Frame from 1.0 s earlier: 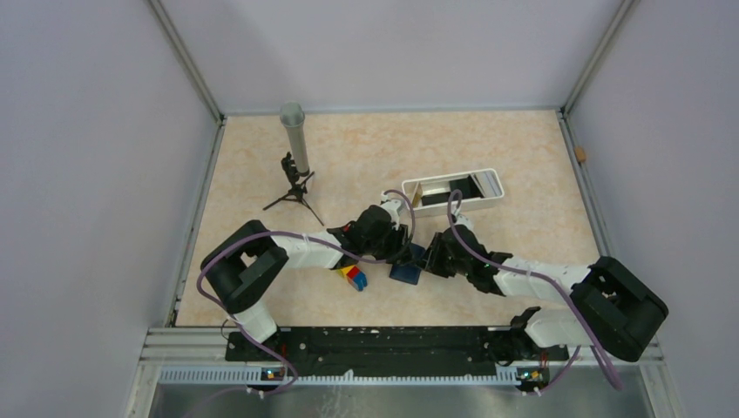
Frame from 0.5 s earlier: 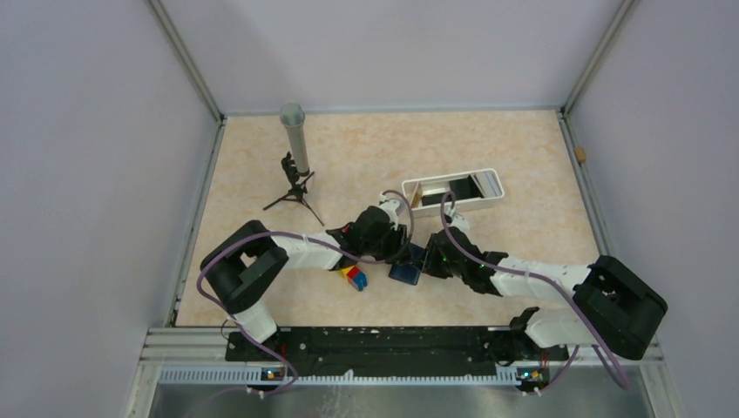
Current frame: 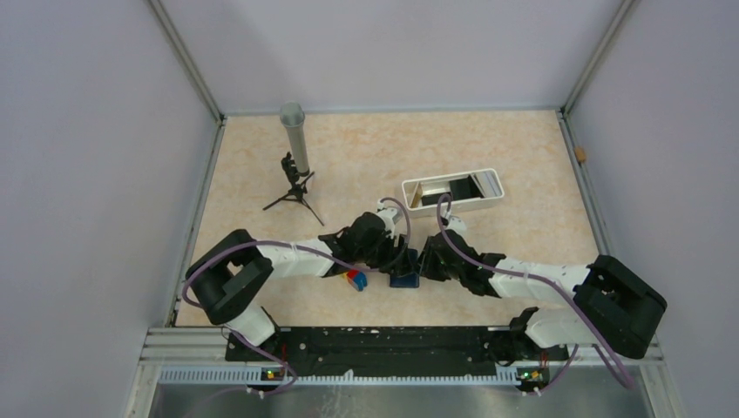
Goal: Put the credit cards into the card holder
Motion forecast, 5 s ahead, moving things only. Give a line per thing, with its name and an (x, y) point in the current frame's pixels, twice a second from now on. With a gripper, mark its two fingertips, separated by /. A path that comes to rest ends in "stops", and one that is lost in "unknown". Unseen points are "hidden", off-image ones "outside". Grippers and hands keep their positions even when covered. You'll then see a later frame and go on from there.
robot's left gripper: (395, 265)/(413, 271) (388, 274)/(411, 272) (386, 273)/(404, 266) (390, 270)/(408, 263) (391, 270)/(405, 265) (392, 269)/(404, 266) (394, 268)/(406, 265) (397, 267)/(407, 264) (402, 263)/(411, 260) (369, 250)/(399, 249) (303, 228)/(334, 218)
robot's right gripper: (414, 268)/(420, 269) (413, 268)/(420, 269) (413, 268)/(420, 269) (412, 268)/(418, 269) (412, 268)/(418, 269) (412, 267)/(419, 269) (414, 266)/(420, 267) (416, 265)/(423, 266) (421, 262)/(430, 263) (427, 253)/(450, 256) (471, 237)/(496, 244)

